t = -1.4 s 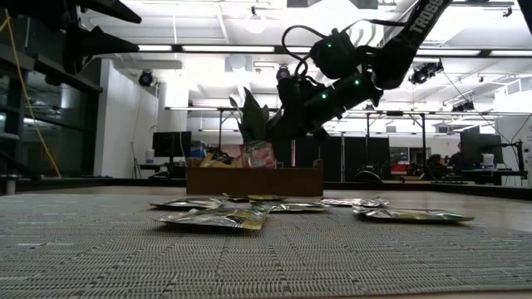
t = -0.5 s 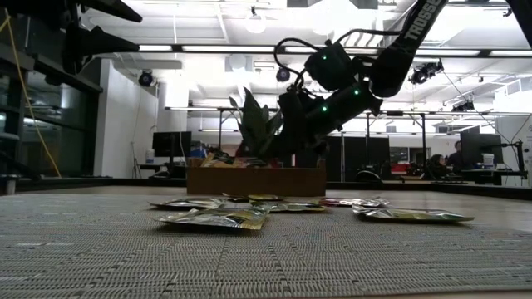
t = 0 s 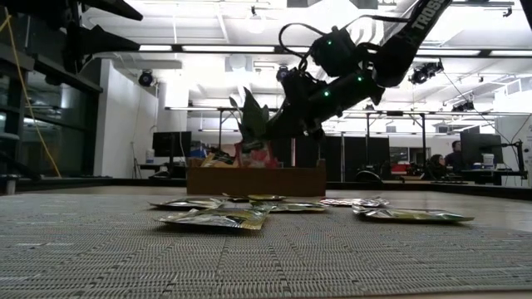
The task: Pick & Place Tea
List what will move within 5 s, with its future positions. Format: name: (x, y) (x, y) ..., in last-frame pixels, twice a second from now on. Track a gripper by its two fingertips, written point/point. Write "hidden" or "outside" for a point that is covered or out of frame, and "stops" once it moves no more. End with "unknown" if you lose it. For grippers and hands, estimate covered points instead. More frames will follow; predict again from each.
robot's left gripper: (141, 46)/(143, 18) (141, 45)/(143, 17) (141, 45)/(142, 16) (140, 45)/(141, 15) (143, 47)/(144, 16) (198, 85)/(206, 55) (301, 101)/(313, 67) (314, 156)/(316, 144) (344, 166)/(349, 160) (340, 202)/(344, 201) (337, 211)/(341, 212)
robot's right gripper: (263, 136)/(263, 136) (267, 144)/(267, 144) (268, 145)/(268, 145) (267, 140)/(271, 146) (291, 99)/(296, 107) (346, 108)/(351, 121) (410, 164)/(414, 173) (401, 149)/(402, 164) (398, 150)/(399, 164) (395, 150)/(398, 164) (390, 145)/(403, 164)

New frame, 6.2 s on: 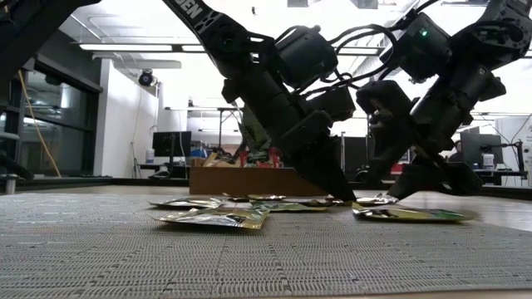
robot's left gripper: (344, 206)/(349, 207) (341, 208)/(346, 209) (334, 213)/(339, 214) (322, 217)/(328, 219) (322, 218)/(329, 219) (324, 216)/(332, 217) (324, 216)/(332, 217) (325, 215)/(333, 217) (326, 212)/(334, 214) (326, 191)/(333, 191) (302, 146)/(309, 138)
robot's right gripper: (368, 190)/(385, 207) (381, 204)/(383, 205) (387, 206)/(387, 206) (410, 196)/(410, 196) (393, 164)/(393, 164) (374, 170)/(391, 187) (365, 184)/(386, 203) (377, 195)/(378, 195) (380, 196)/(380, 196) (383, 198)/(383, 198) (377, 193)/(377, 193)

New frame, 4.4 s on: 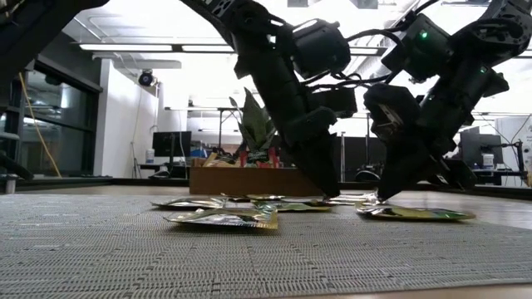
robot's left gripper: (329, 191)/(336, 192) (298, 169)/(304, 164) (262, 79)/(268, 73) (246, 93)/(253, 88) (314, 144)/(329, 122) (320, 184)/(343, 172) (324, 175)/(351, 167) (317, 177)/(349, 168) (320, 179)/(345, 171) (338, 170)/(348, 166) (340, 194)/(350, 191)
robot's right gripper: (383, 198)/(383, 198) (380, 196)/(380, 196) (361, 147)/(361, 147) (369, 137)/(369, 137) (372, 154)/(372, 154) (384, 164)/(384, 164) (385, 164)/(385, 164) (384, 164)/(384, 164) (382, 164)/(382, 164) (377, 161)/(381, 165) (373, 160)/(382, 165)

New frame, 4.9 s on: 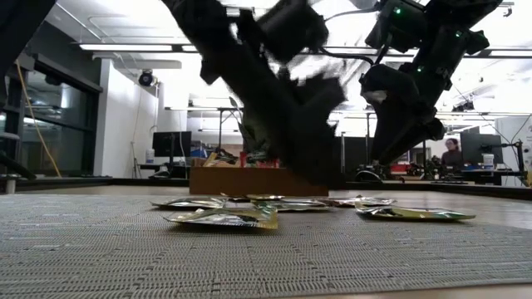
orange tea packet: (359, 202) (368, 202) (376, 202) (380, 202) (379, 201) (376, 201) (375, 201) (373, 200) (376, 190) (379, 141) (333, 53)
robot's left gripper: (340, 184)/(350, 181) (331, 230)/(342, 230) (335, 233)/(346, 233) (336, 231)/(347, 232) (336, 231)/(347, 232) (336, 231)/(347, 232) (338, 224)/(348, 225) (318, 194)/(338, 198) (296, 162)/(315, 160) (268, 143)/(282, 139) (247, 71)/(263, 57)
robot's right gripper: (374, 160)/(382, 165) (381, 158)/(390, 167) (385, 174)/(403, 195) (395, 186)/(416, 210) (391, 199)/(412, 222) (400, 213)/(401, 214) (403, 216)/(403, 217) (405, 218)/(405, 218) (403, 201)/(403, 201) (396, 134)/(396, 134) (349, 47)/(349, 47)

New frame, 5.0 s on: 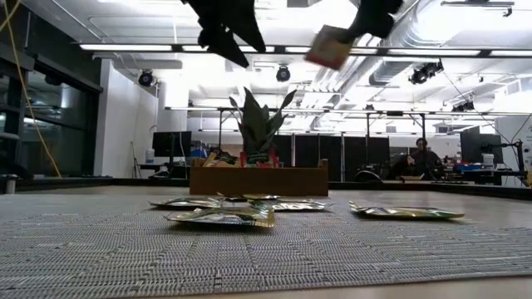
orange tea packet: (330, 47) (280, 34) (261, 27) (242, 26) (239, 35) (241, 38) (242, 39) (241, 40) (241, 44) (236, 63) (230, 104)
robot's left gripper: (247, 68)/(263, 53) (246, 37)/(254, 5) (226, 27)/outside (235, 29)/outside (242, 45)/(249, 11) (244, 41)/(249, 17) (244, 39)/(248, 22) (245, 36)/(247, 27) (245, 31)/(245, 31) (237, 44)/(237, 44) (235, 93)/(235, 93)
robot's right gripper: (345, 43)/(345, 43) (294, 30)/(294, 30) (268, 21)/(268, 21) (256, 24)/(256, 24) (255, 30)/(255, 30) (257, 32)/(257, 32) (257, 33)/(257, 33) (257, 33)/(257, 33) (257, 33)/(257, 33) (265, 43)/(267, 49) (296, 34)/(300, 45)

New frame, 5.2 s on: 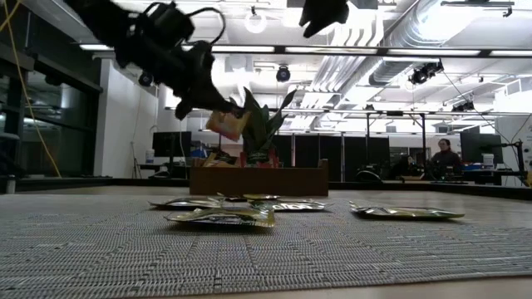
orange tea packet: (229, 121) (226, 136) (224, 151) (222, 165) stops
robot's left gripper: (231, 109)/(231, 109) (222, 125)/(222, 125) (226, 148)/(226, 148) (225, 151)/(225, 151) (225, 152)/(226, 148) (238, 135)/(240, 125) (244, 101)/(245, 88) (221, 77)/(221, 60) (201, 84)/(204, 61) (175, 100)/(179, 76) (242, 117)/(242, 87)
robot's right gripper: (300, 26)/(305, 38) (305, 22)/(311, 33) (305, 22)/(312, 34) (304, 22)/(312, 34) (304, 22)/(312, 34) (304, 20)/(312, 33) (332, 28)/(335, 41) (355, 82)/(358, 101) (363, 97)/(361, 116) (369, 97)/(364, 116) (424, 113)/(419, 132)

